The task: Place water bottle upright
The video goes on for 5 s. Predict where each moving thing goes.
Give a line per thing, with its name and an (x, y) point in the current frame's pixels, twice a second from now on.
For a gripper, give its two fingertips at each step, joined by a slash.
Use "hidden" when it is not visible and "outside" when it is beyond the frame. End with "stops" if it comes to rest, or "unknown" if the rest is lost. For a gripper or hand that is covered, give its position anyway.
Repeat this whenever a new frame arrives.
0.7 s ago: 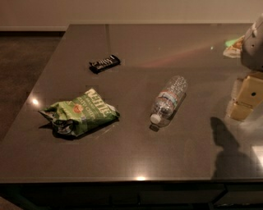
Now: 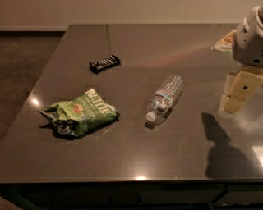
clear plastic water bottle: (165, 98) (166, 98) (167, 98) (166, 98) (166, 98) (168, 98) (167, 98) (165, 96) (164, 93) (166, 85) (166, 78)
robot gripper: (214, 48)/(223, 115) (193, 46)/(212, 109) (172, 44)/(201, 104) (153, 47)/(193, 101) (143, 63)/(191, 107) (135, 76)/(188, 112) (136, 85)/(181, 113) (139, 92)/(171, 112) (146, 94)/(164, 108) (149, 81)/(163, 98) (150, 70)/(160, 88)

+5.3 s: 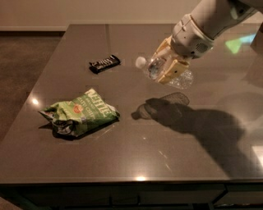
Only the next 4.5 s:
clear plastic water bottle: (166, 74) (164, 67) (163, 60) (163, 61) (162, 64) (161, 66) (162, 68) (161, 70) stops
robot gripper: (151, 62)/(158, 81) (152, 56)/(155, 73) (153, 49)/(152, 64) (156, 50)/(154, 65) (156, 52)/(153, 65) (157, 54)/(154, 66) (157, 55)/(154, 68) (157, 56)/(154, 69) (157, 57)/(153, 71) (160, 50)/(162, 86)

